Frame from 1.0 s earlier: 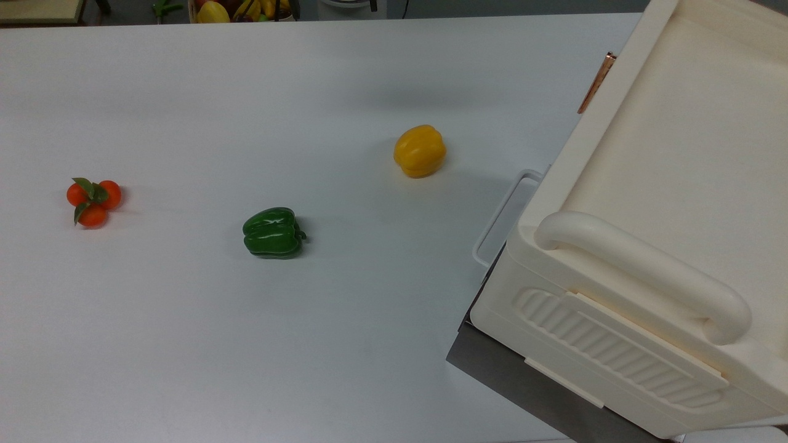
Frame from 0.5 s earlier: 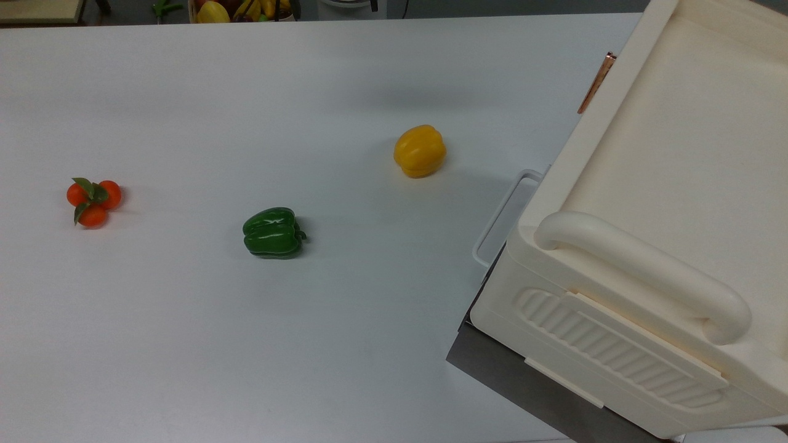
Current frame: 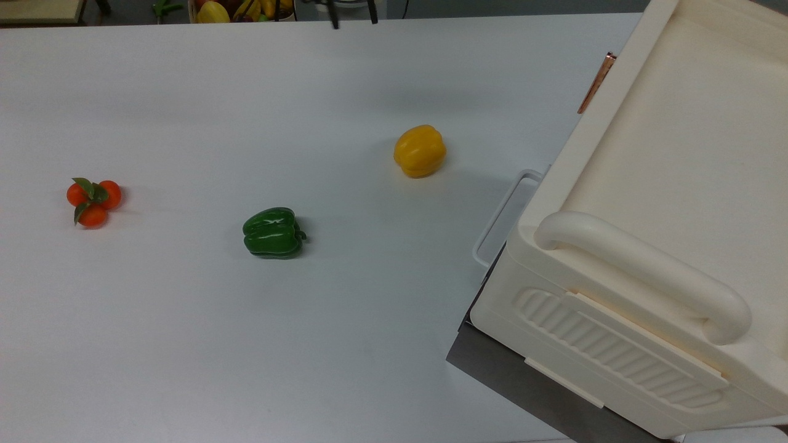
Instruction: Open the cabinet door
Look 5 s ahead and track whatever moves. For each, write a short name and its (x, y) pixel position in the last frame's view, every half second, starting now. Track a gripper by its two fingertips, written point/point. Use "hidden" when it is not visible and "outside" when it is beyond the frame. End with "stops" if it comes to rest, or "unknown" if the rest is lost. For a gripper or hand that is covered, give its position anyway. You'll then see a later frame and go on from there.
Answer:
cream cabinet door with copper handle: (564, 150) (564, 150) (564, 150) (564, 150) (564, 150) (564, 150) (564, 150) (564, 150) (544, 135) (509, 128) (457, 145)
gripper: (341, 26)/(378, 21) (428, 32)/(452, 25) (512, 52)/(530, 40) (558, 67)/(569, 57) (585, 69)/(595, 58) (591, 81)/(602, 70) (605, 80)/(611, 74) (603, 79)/(609, 73) (556, 61)/(562, 54) (497, 51)/(504, 45) (397, 58)/(397, 58)

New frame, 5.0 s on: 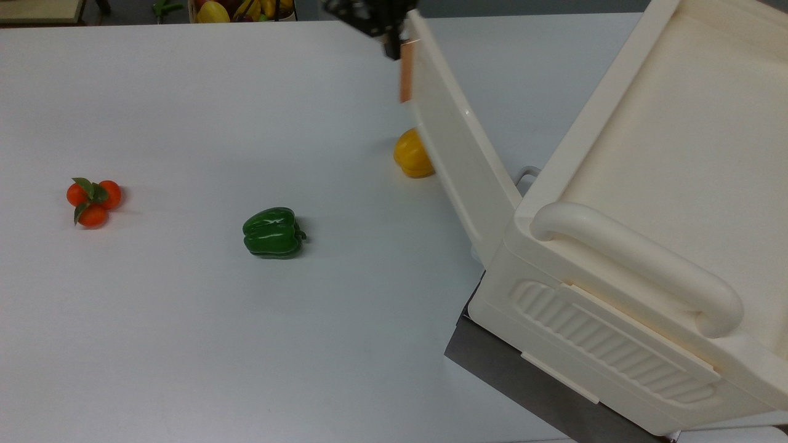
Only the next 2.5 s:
cream cabinet door with copper handle: (458, 144) (415, 167) (399, 187) (392, 196) (395, 192) (398, 188)
gripper: (400, 57)/(401, 57) (310, 93)/(314, 91) (222, 87)/(270, 72) (223, 9)/outside outside outside

